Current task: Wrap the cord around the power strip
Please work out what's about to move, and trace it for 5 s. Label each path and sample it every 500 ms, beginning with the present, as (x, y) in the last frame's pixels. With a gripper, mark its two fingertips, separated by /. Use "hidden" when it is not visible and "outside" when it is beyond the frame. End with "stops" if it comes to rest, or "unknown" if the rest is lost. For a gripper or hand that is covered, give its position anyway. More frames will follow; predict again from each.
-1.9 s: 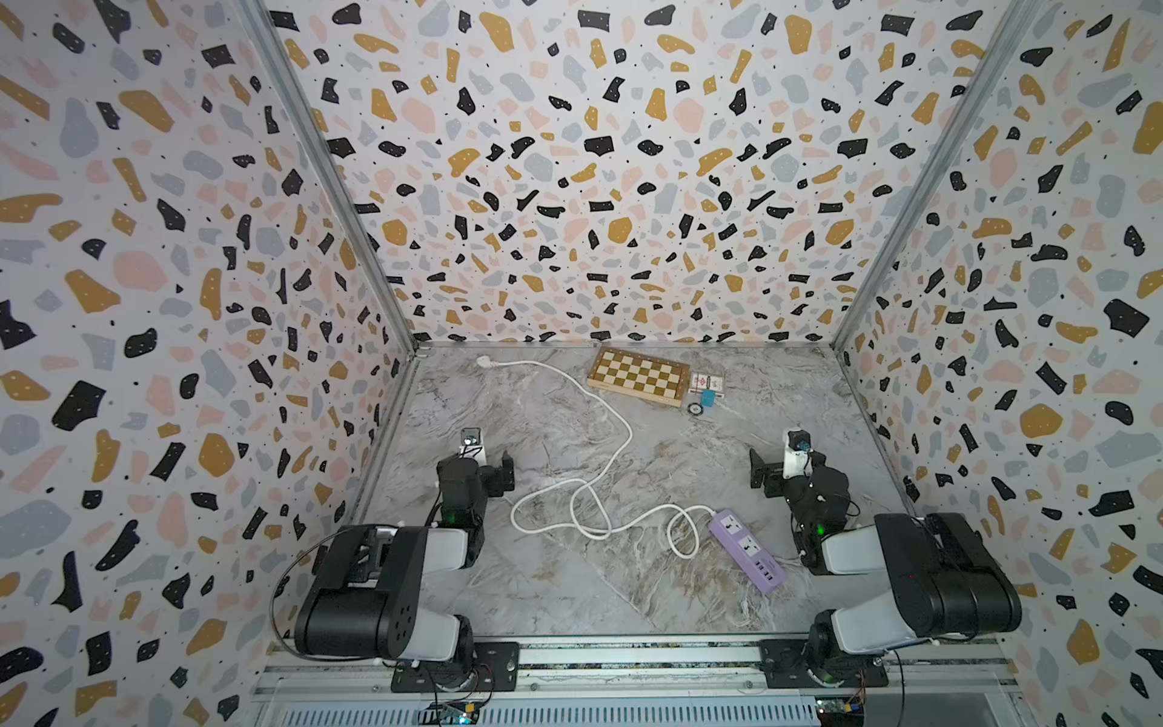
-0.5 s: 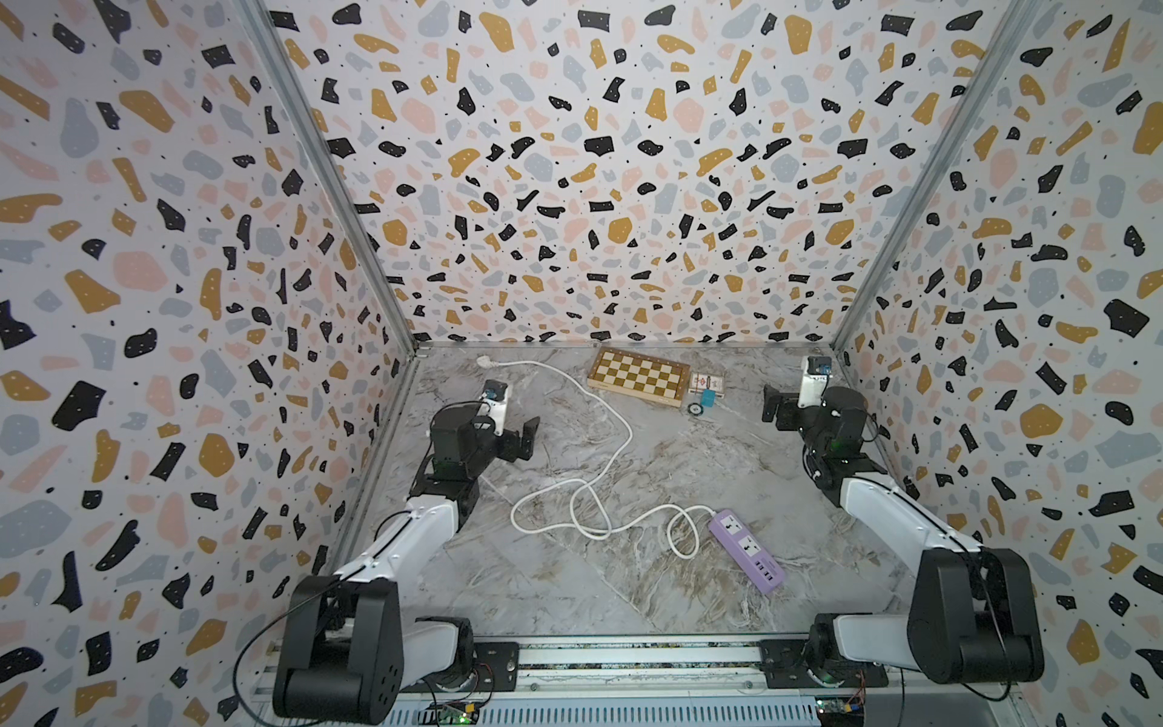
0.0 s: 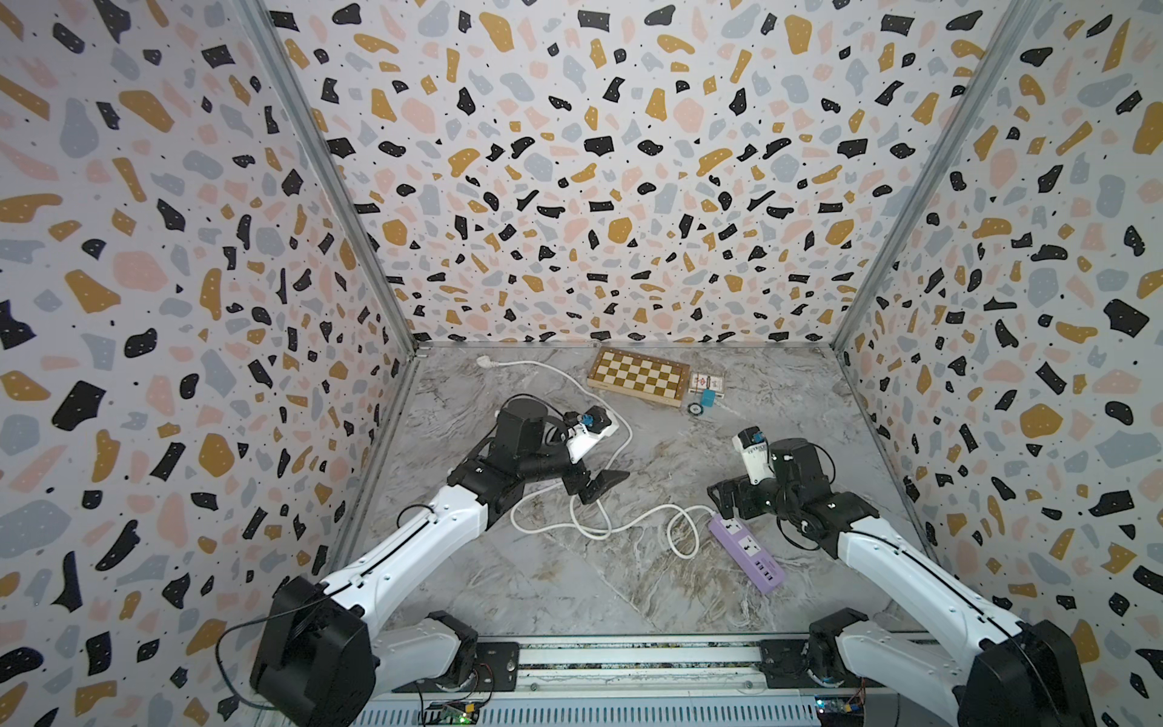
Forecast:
purple power strip: (747, 551) (747, 551) (738, 560) (706, 550) (688, 544) (689, 545) (689, 545) (688, 549) (681, 543) (671, 531) (662, 519)
robot's left gripper: (605, 430)/(627, 475) (613, 445)/(631, 496) (615, 448)/(633, 499) (594, 434)/(619, 486) (579, 430)/(607, 481) (596, 436)/(618, 489) (602, 433)/(623, 488) (601, 436)/(621, 491) (588, 436)/(611, 491) (590, 459)/(607, 517) (611, 480)/(618, 529)
robot's right gripper: (709, 490)/(748, 479) (707, 518)/(747, 514) (697, 536)/(734, 532) (669, 528)/(693, 521) (625, 511)/(658, 489) (669, 538)/(704, 514) (673, 553)/(705, 537) (669, 553)/(690, 540) (658, 531)/(673, 516) (647, 515)/(652, 491) (653, 526)/(652, 497)

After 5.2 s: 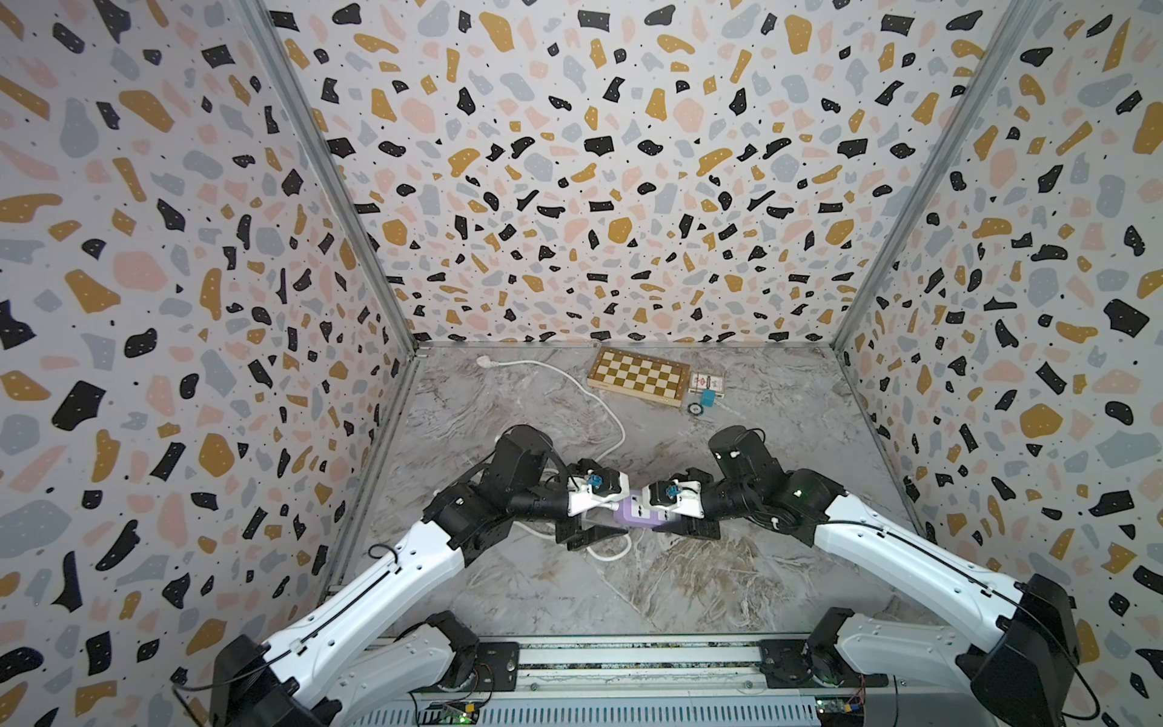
purple power strip: (658, 514) (657, 517) (653, 521) (656, 519) (660, 510) (663, 504) (665, 502) (676, 468) (683, 452) (677, 469) (664, 492)
white power cord: (576, 482) (575, 483) (573, 483) (572, 483) (574, 481) (574, 479) (574, 478) (580, 462) (584, 454) (582, 461) (577, 471)
robot's left gripper: (621, 485)/(625, 531) (634, 497)/(635, 525) (631, 499)/(632, 528) (632, 496)/(633, 527) (639, 487)/(640, 519) (642, 481)/(644, 514) (629, 473)/(635, 526) (578, 445)/(608, 496) (587, 447)/(615, 482) (592, 428)/(610, 494) (630, 467)/(631, 527)
robot's right gripper: (653, 529)/(652, 500) (650, 534)/(647, 505) (655, 536)/(652, 490) (667, 549)/(666, 492) (668, 539)/(667, 493) (668, 531)/(666, 500) (670, 530)/(669, 500) (681, 487)/(688, 461) (684, 482)/(691, 455) (689, 495)/(695, 469) (677, 527)/(677, 499)

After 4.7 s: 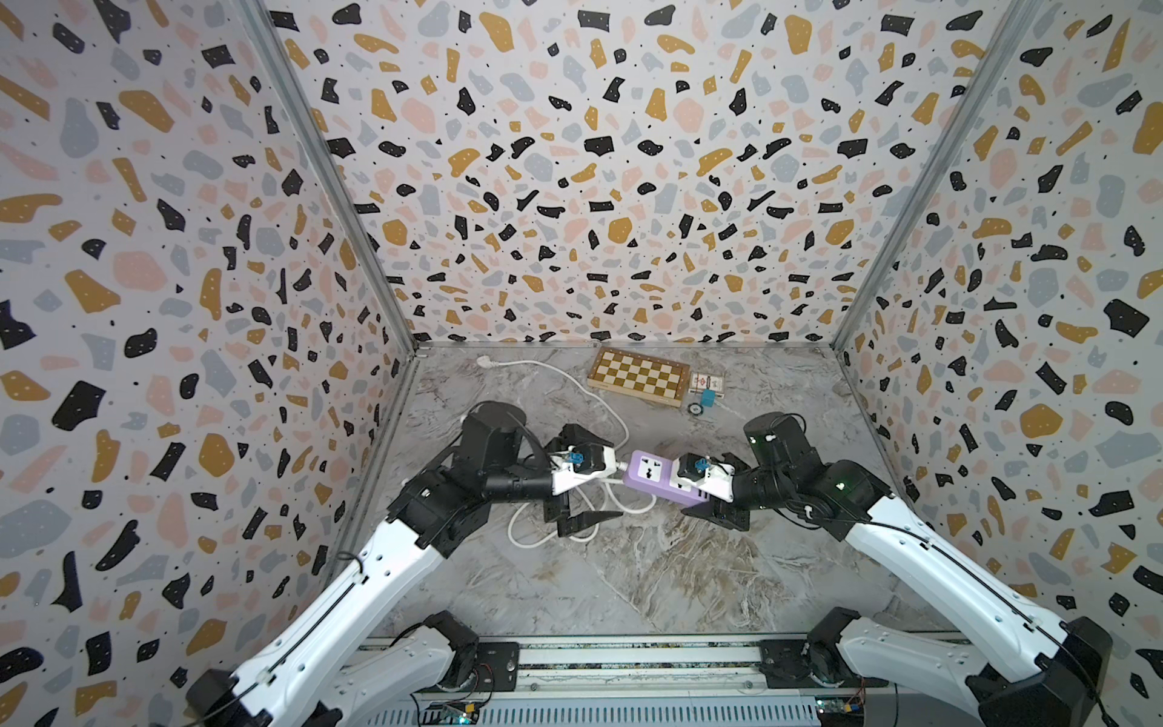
purple power strip: (672, 480) (658, 500) (661, 504) (664, 507) (665, 508) (663, 503) (671, 488) (672, 487) (669, 497) stops
robot's left gripper: (612, 448)/(620, 512) (634, 475)/(634, 526) (641, 488)/(641, 515) (641, 492)/(640, 522) (643, 494)/(642, 524) (641, 491)/(642, 521) (623, 448)/(639, 508) (622, 455)/(634, 513) (641, 482)/(641, 514) (639, 489)/(638, 518) (638, 493)/(637, 523)
robot's right gripper: (683, 511)/(686, 483) (675, 527)/(675, 498) (674, 526)/(673, 497) (682, 532)/(683, 481) (673, 545)/(669, 492) (669, 527)/(667, 495) (671, 513)/(673, 483) (677, 511)/(679, 481) (677, 519)/(676, 487) (675, 523)/(674, 487) (671, 530)/(670, 490)

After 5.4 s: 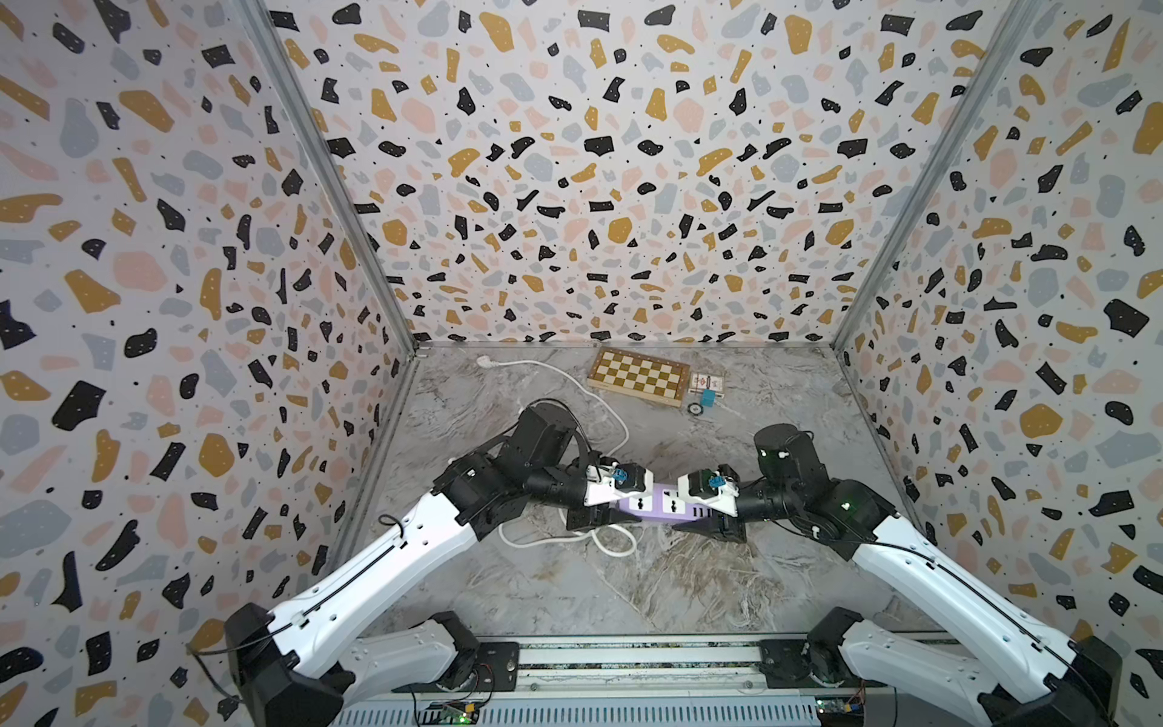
purple power strip: (660, 503) (669, 488) (680, 458) (690, 436) (701, 421) (704, 422) (684, 473) (711, 444) (740, 399) (707, 435) (678, 474)
white power cord: (574, 478) (576, 474) (581, 462) (593, 454) (609, 450) (622, 450) (620, 461) (619, 451) stops
robot's left gripper: (641, 488)/(640, 519) (635, 454)/(641, 509) (578, 462)/(604, 505) (598, 465)/(620, 493) (629, 484)/(630, 486) (637, 465)/(637, 468) (618, 397)/(619, 399) (602, 432)/(603, 434) (621, 487)/(621, 489) (661, 451)/(661, 454) (659, 400)/(659, 402)
robot's right gripper: (673, 527)/(672, 497) (673, 516)/(674, 487) (683, 484)/(689, 456) (688, 466)/(696, 439) (720, 422)/(736, 403) (690, 455)/(703, 436) (683, 503)/(687, 474) (703, 464)/(717, 436) (747, 418)/(771, 404) (704, 457)/(722, 438) (681, 527)/(686, 496)

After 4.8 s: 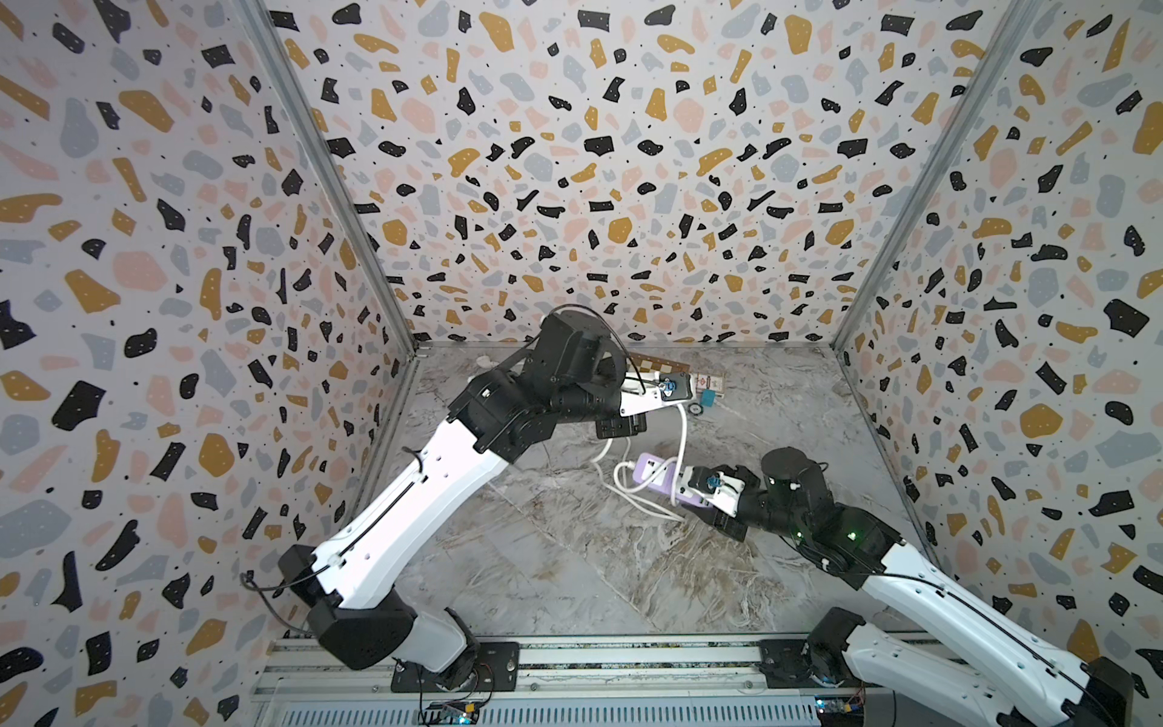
purple power strip: (672, 482) (687, 462) (703, 443) (718, 423) (722, 417) (726, 411) (718, 419) (693, 448) (667, 478) (656, 513) (680, 496)
robot's left gripper: (662, 394)/(663, 397) (660, 431)/(661, 437) (648, 471)/(651, 490) (643, 479)/(645, 490) (650, 493)/(651, 495) (634, 476)/(635, 478) (591, 450)/(593, 452) (622, 484)/(623, 486) (639, 415)/(639, 418) (660, 431)/(661, 433) (670, 461)/(670, 464)
robot's right gripper: (684, 505)/(693, 478) (692, 523)/(700, 490) (694, 504)/(705, 473) (712, 448)/(728, 423) (714, 429)/(731, 408) (735, 421)/(756, 404) (726, 436)/(742, 417) (721, 438)/(739, 420) (677, 503)/(686, 476) (664, 537)/(668, 505) (682, 518)/(688, 485)

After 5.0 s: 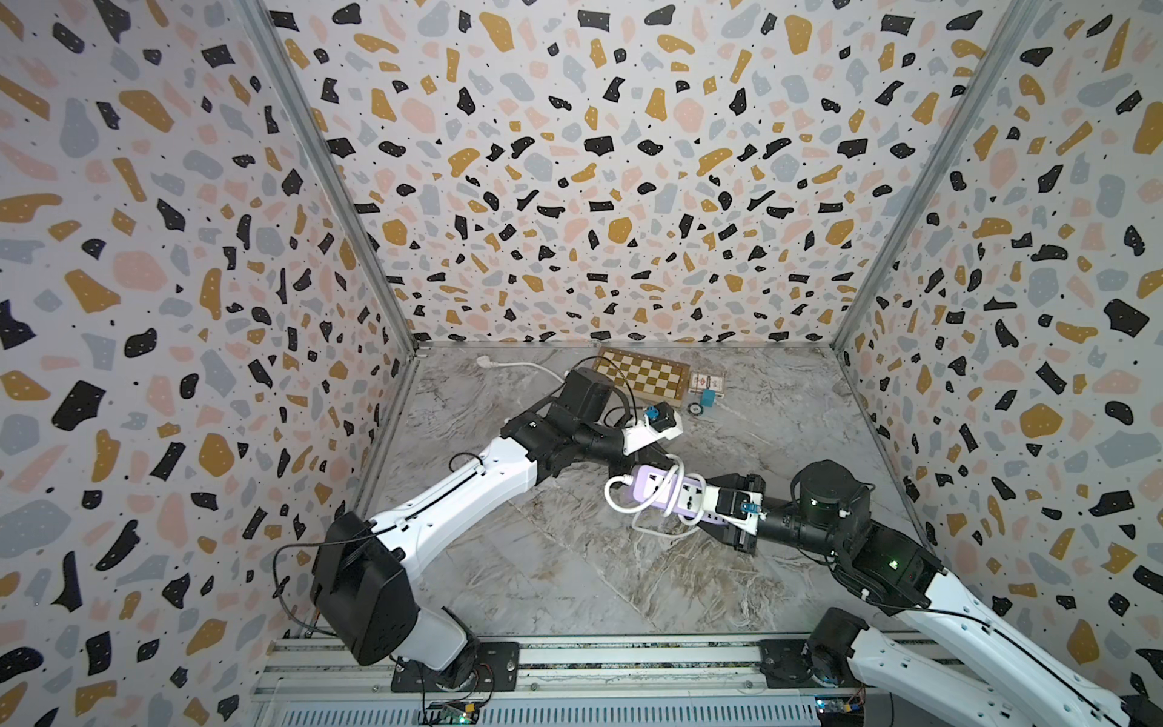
purple power strip: (680, 496) (676, 482) (708, 420) (707, 417) (690, 456) (669, 486) (650, 517) (663, 521) (680, 498) (678, 473) (680, 462)
white power cord: (634, 469) (642, 463) (655, 441) (653, 435) (641, 447) (626, 463) (617, 483) (627, 488) (636, 471) (638, 453) (640, 445)
robot's left gripper: (670, 461)/(670, 464) (665, 467)/(670, 479) (668, 483)/(668, 485) (659, 456)/(659, 458) (653, 444)/(653, 447) (633, 435)/(632, 438) (648, 440)/(647, 454) (653, 466)/(654, 486) (657, 470)/(663, 490) (657, 465)/(665, 481) (661, 464)/(668, 477)
robot's right gripper: (682, 518)/(688, 485) (677, 502)/(683, 470) (699, 445)/(714, 421) (715, 440)/(731, 423) (684, 482)/(695, 459) (671, 505)/(677, 478) (659, 553)/(657, 520) (669, 545)/(668, 511) (677, 522)/(679, 487) (674, 499)/(680, 467) (674, 487)/(682, 456)

